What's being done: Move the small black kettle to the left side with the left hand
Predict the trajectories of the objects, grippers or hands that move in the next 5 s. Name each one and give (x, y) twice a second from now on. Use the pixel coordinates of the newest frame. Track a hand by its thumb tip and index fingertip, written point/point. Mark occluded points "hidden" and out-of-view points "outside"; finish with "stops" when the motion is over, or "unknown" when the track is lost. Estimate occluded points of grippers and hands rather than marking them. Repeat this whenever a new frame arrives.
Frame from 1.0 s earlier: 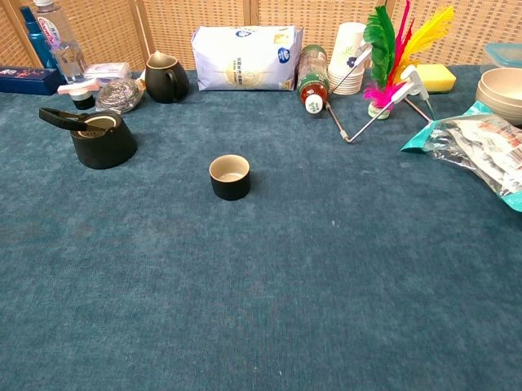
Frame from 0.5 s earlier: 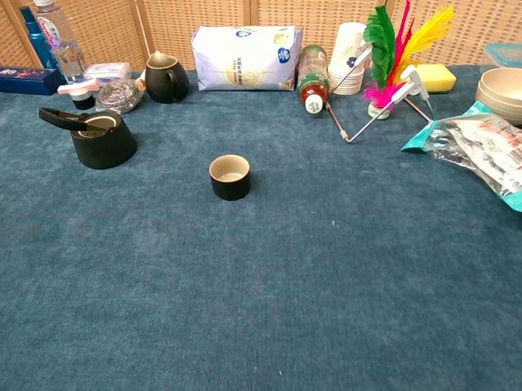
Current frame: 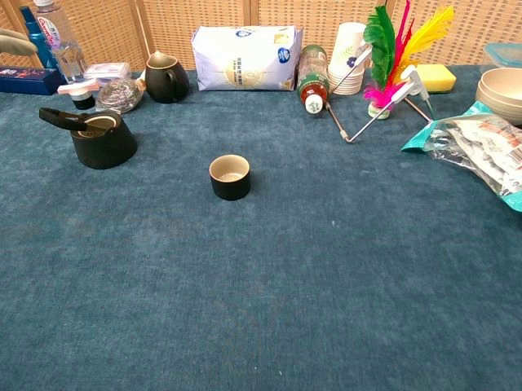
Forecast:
small black kettle with handle: (100, 138) (100, 138) (100, 138) (100, 138) (85, 144) (61, 150) (51, 154) (46, 155) (38, 154) (25, 146) (5, 133)
five-fingered robot hand: (0, 134)/(36, 51) (38, 161)/(96, 86) (73, 167)/(135, 106) (86, 178)/(148, 120) (77, 190)/(138, 131) (49, 195)/(114, 134) (33, 202)/(104, 138) (16, 209)/(92, 145) (0, 222)/(63, 158) (0, 209)/(27, 147) outside

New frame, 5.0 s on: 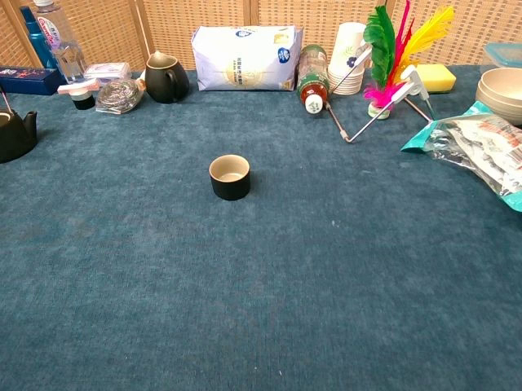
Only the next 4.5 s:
small black kettle with handle: (5, 133) (5, 133) (5, 133) (5, 133) (5, 133) (5, 133) (5, 133) (7, 132) (16, 122) (35, 109)
five-fingered robot hand: outside outside outside outside outside outside outside (0, 102)/(11, 92) (8, 90)/(13, 78) (28, 76)/(32, 62)

